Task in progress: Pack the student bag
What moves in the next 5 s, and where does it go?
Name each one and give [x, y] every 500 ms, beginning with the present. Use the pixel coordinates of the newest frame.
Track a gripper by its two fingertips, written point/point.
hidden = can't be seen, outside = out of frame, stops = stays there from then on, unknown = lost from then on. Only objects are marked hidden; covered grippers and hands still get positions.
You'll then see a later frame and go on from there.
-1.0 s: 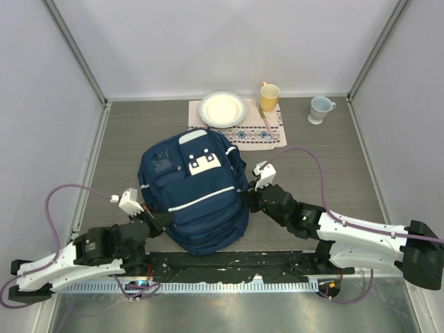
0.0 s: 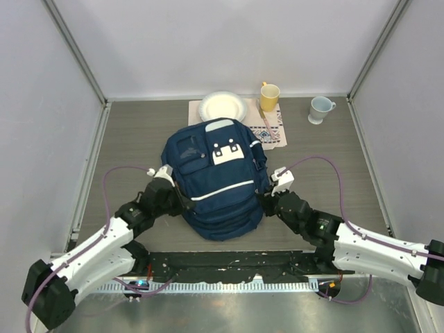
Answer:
navy blue backpack: [217, 178] [214, 179] [214, 179] [214, 179] [224, 182] [226, 183] [226, 183] [228, 183] stops
robot's left gripper: [193, 203]/[194, 203] [180, 196]/[180, 196] [181, 196]/[181, 196] [181, 195]/[182, 195] [186, 199]/[191, 196] [164, 188]/[182, 181] [168, 189]/[186, 181] [193, 187]/[209, 180] [194, 181]/[211, 175] [149, 163]/[167, 153] [136, 173]/[154, 161]
robot's right gripper: [258, 195]/[259, 195] [250, 202]/[251, 201] [254, 187]/[256, 187] [255, 184]/[256, 183] [267, 190]/[273, 190] [278, 171]/[295, 173] [264, 174]/[283, 175] [255, 195]/[270, 197] [262, 182]/[282, 185] [305, 161]/[323, 173] [321, 163]/[340, 176]

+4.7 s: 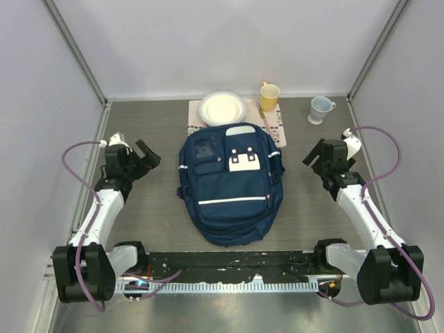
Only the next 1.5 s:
robot's left gripper: [141, 170]/[158, 157] [134, 176]/[152, 162] [133, 178]/[152, 164] [132, 174]/[150, 161]
robot's right gripper: [311, 159]/[329, 171] [322, 166]/[342, 179] [315, 161]/[335, 169] [311, 161]/[333, 168]

